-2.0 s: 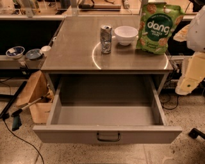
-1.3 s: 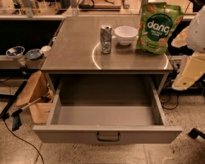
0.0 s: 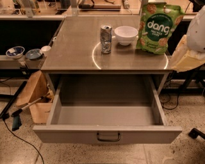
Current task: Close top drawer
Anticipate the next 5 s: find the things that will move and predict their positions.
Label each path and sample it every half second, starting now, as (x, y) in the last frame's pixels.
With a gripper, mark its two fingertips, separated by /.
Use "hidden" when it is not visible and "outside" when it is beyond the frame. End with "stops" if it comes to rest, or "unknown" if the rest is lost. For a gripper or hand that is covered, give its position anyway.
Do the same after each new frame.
robot gripper with yellow fingers: (170, 63)/(171, 68) (169, 63)/(170, 67) (172, 65)/(173, 70) (176, 72)/(177, 77) (178, 82)/(179, 86) (177, 88)/(179, 94) (176, 94)/(177, 100) (174, 108)/(176, 113) (165, 119)/(167, 124) (157, 120)/(158, 125) (152, 125)/(153, 130)

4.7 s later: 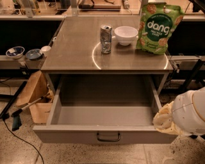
gray drawer with black handle: (108, 110) (108, 110) (108, 110) (108, 110) (108, 110) (108, 110) (108, 110) (108, 110) (108, 110) (108, 109) (108, 104)
robot gripper with yellow fingers: (154, 121)/(155, 126) (151, 128)/(152, 133) (148, 135)/(150, 140) (146, 143)/(147, 148) (144, 155)/(145, 160) (142, 152)/(143, 157) (138, 146)/(139, 151) (135, 143)/(136, 148) (133, 142)/(134, 147) (128, 139)/(129, 144) (125, 133)/(126, 138)

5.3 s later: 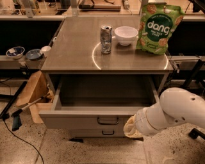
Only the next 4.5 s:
gray drawer with black handle: (108, 100) (108, 99) (108, 96) (108, 90) (107, 87) (107, 86) (107, 84) stops
robot gripper with yellow fingers: (124, 129)/(125, 134) (124, 127)/(125, 131) (124, 120)/(125, 125) (122, 114)/(123, 119) (120, 102)/(121, 107) (120, 102)/(121, 106) (119, 100)/(121, 104) (119, 97)/(121, 101) (122, 95)/(123, 104) (124, 95)/(126, 108)

